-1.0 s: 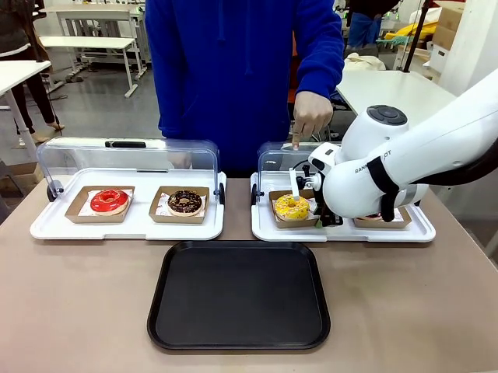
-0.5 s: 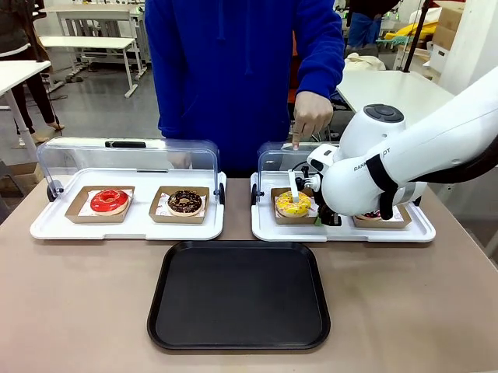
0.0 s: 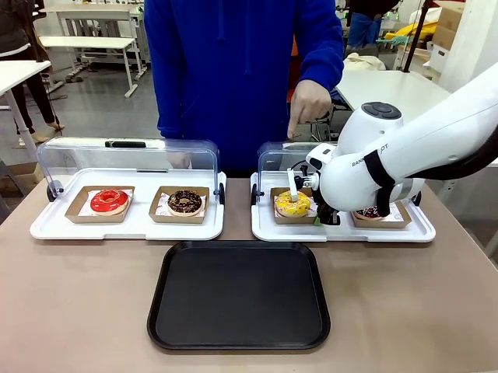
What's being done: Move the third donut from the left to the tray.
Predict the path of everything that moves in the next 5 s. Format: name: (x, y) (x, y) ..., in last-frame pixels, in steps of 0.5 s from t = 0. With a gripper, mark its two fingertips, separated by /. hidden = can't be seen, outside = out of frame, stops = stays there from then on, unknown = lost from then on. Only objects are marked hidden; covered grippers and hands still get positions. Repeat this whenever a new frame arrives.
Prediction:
yellow sprinkled donut in cardboard box: (294, 205) (300, 192) (302, 192) (296, 196) (267, 224) (246, 251) (235, 267) (233, 276) (235, 279) stops
robot's right gripper: (318, 223)/(318, 224) (320, 212)/(320, 212) (326, 211)/(326, 212) (324, 218)/(324, 218) (297, 247)/(297, 248) (270, 281)/(270, 282) (259, 295)/(259, 295) (260, 303)/(260, 303) (261, 306)/(261, 307) (262, 286)/(264, 324) (263, 274)/(263, 303)

